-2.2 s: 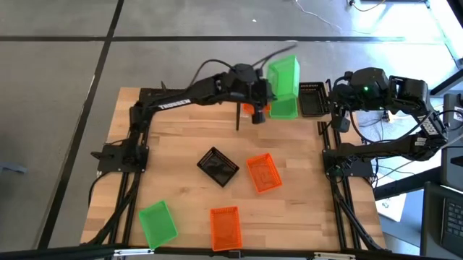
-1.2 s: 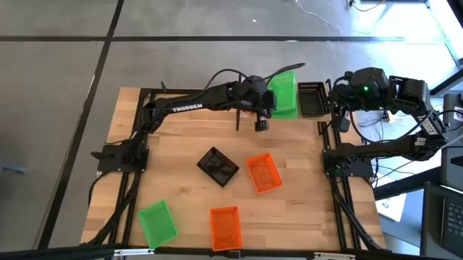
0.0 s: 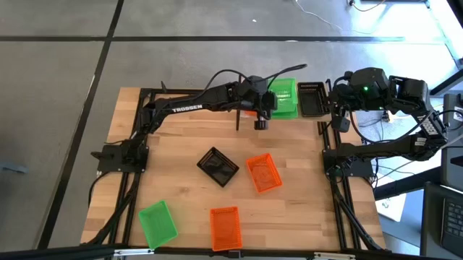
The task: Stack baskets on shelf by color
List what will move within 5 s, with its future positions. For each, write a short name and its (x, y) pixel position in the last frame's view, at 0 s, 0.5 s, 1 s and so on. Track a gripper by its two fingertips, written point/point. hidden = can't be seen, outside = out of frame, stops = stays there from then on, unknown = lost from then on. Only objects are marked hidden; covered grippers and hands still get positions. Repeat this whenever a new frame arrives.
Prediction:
orange plastic basket: (264, 173) (264, 173) (264, 173) (264, 173) (264, 173) (264, 173) (264, 173) (264, 173) (264, 173) (265, 171) (262, 158)
robot's left gripper: (276, 104)/(276, 107) (277, 103)/(277, 107) (278, 106)/(278, 109) (269, 91)/(270, 95) (251, 84)/(252, 88) (249, 88)/(250, 92) (238, 96)/(240, 99) (230, 103)/(231, 106) (230, 110)/(231, 113) stops
robot's right gripper: (322, 105)/(323, 101) (322, 105)/(323, 101) (322, 105)/(323, 101) (308, 120)/(308, 116) (283, 131)/(283, 128) (283, 120)/(284, 117) (279, 138)/(279, 134) (272, 151)/(270, 147) (264, 157)/(263, 153) (264, 160)/(263, 157) (266, 159)/(266, 159)

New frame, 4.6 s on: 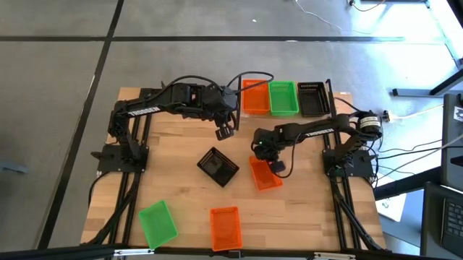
orange plastic basket: (265, 171) (261, 155) (257, 138) (257, 123) (258, 109) (260, 95) (259, 92) (256, 95) stops
robot's left gripper: (230, 111)/(231, 114) (228, 111)/(229, 115) (216, 105)/(217, 108) (215, 104)/(216, 108) (219, 102)/(221, 106) (219, 102)/(221, 105) (219, 102)/(221, 106) (207, 105)/(208, 108) (198, 117)/(200, 120) stops
robot's right gripper: (264, 159)/(263, 157) (266, 157)/(266, 157) (259, 136)/(259, 135) (262, 84)/(262, 84) (264, 72)/(264, 72) (265, 75)/(265, 75) (265, 77)/(266, 73) (268, 81)/(268, 77) (277, 115)/(275, 111) (263, 146)/(260, 143) (248, 163)/(245, 160)

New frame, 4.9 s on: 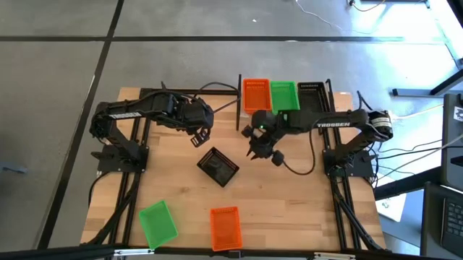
black plastic basket: (218, 167) (218, 167) (218, 167) (214, 167) (210, 167) (210, 166) (210, 156) (209, 142) (218, 110) (249, 99) (286, 93)
robot's left gripper: (196, 120)/(198, 123) (196, 121)/(198, 124) (196, 121)/(198, 124) (196, 122)/(198, 124) (196, 122)/(198, 124) (196, 122)/(198, 124) (196, 122)/(198, 124) (195, 117)/(197, 120) (189, 113)/(191, 116) (198, 111)/(199, 115) (207, 107)/(209, 111)
robot's right gripper: (251, 159)/(248, 156) (241, 173)/(238, 171) (239, 175)/(235, 173) (236, 174)/(233, 171) (230, 168)/(227, 165) (228, 168)/(224, 166) (226, 164)/(226, 163) (223, 155)/(223, 155) (229, 129)/(229, 129) (260, 105)/(260, 105) (302, 91)/(302, 91)

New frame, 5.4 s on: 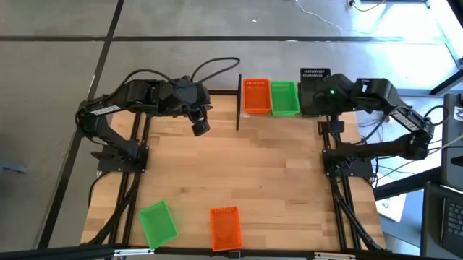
robot's left gripper: (212, 103)/(213, 107) (214, 105)/(215, 108) (214, 105)/(215, 109) (214, 105)/(215, 109) (214, 105)/(215, 109) (209, 107)/(210, 110) (186, 146)/(188, 148) (166, 180)/(169, 182) (165, 201)/(166, 204) (156, 206)/(158, 208) (154, 202)/(156, 204)
robot's right gripper: (320, 108)/(320, 108) (320, 110)/(320, 110) (321, 110)/(321, 109) (320, 110)/(321, 106) (321, 108)/(321, 103) (324, 97)/(326, 93) (319, 113)/(319, 108) (319, 125)/(317, 120) (319, 125)/(317, 120) (315, 124)/(313, 119) (314, 123)/(312, 118)

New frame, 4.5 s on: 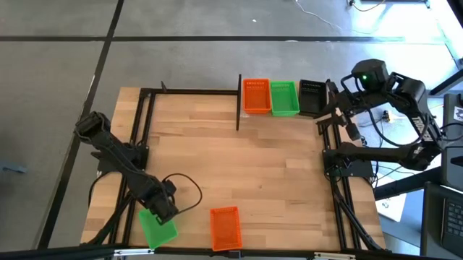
green plastic basket: (158, 224) (158, 222) (161, 221) (179, 192) (205, 144) (252, 106) (269, 80) (270, 65) (268, 62) (265, 66) (267, 73)
robot's left gripper: (156, 206)/(158, 208) (154, 202)/(156, 204) (157, 201)/(158, 203) (172, 186)/(172, 186) (206, 125)/(206, 125) (255, 78)/(255, 78) (267, 64)/(267, 64) (257, 43)/(257, 43) (256, 44)/(256, 44) (253, 47)/(253, 47) (258, 53)/(258, 53)
robot's right gripper: (315, 124)/(313, 119) (314, 123)/(312, 118) (314, 123)/(312, 118) (314, 122)/(312, 117) (314, 116)/(313, 111) (313, 112)/(313, 108) (310, 99)/(311, 95) (289, 81)/(291, 76) (276, 75)/(278, 70) stops

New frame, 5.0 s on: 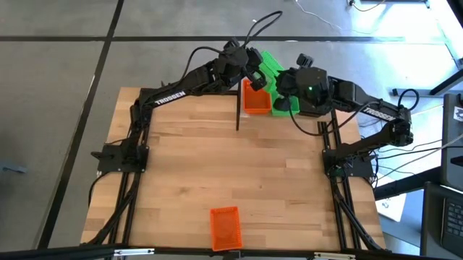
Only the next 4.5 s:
green plastic basket: (267, 73) (269, 75) (270, 78) (271, 79) (272, 81) (281, 78) (290, 81) (287, 91) (284, 93) (282, 95)
robot's left gripper: (258, 53)/(258, 53) (260, 57)/(260, 57) (264, 64)/(264, 64) (264, 65)/(264, 65) (263, 64)/(265, 67) (254, 66)/(256, 70) (248, 63)/(250, 66) (248, 67)/(250, 71) (246, 67)/(247, 70) (244, 69)/(246, 72)
robot's right gripper: (276, 76)/(278, 71) (277, 74)/(280, 70) (279, 76)/(281, 72) (281, 73)/(281, 73) (282, 73)/(282, 73) (292, 68)/(292, 68) (303, 82)/(303, 82) (298, 91)/(298, 91) (296, 97)/(297, 97) (296, 89)/(299, 89)

